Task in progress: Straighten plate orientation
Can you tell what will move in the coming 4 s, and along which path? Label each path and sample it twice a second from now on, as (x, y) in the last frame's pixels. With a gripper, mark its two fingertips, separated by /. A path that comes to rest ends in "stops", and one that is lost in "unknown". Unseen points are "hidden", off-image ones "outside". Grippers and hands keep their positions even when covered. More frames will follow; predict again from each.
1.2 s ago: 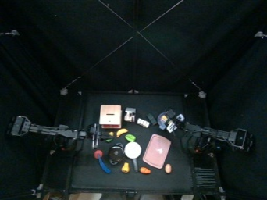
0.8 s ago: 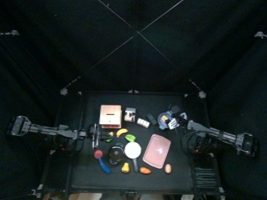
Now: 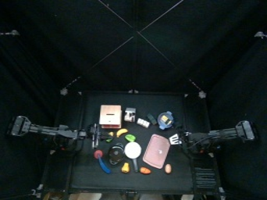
pink rectangular plate: (157, 151) (157, 151) (157, 151) (157, 150) (157, 149) (157, 148) (154, 147) stops
robot's right gripper: (167, 141)/(175, 138) (166, 146)/(173, 144) (166, 146)/(172, 145) (164, 144)/(169, 142) (163, 139)/(167, 138) (160, 136)/(164, 136) (157, 136)/(162, 135) (161, 136)/(166, 137) (160, 136)/(166, 136)

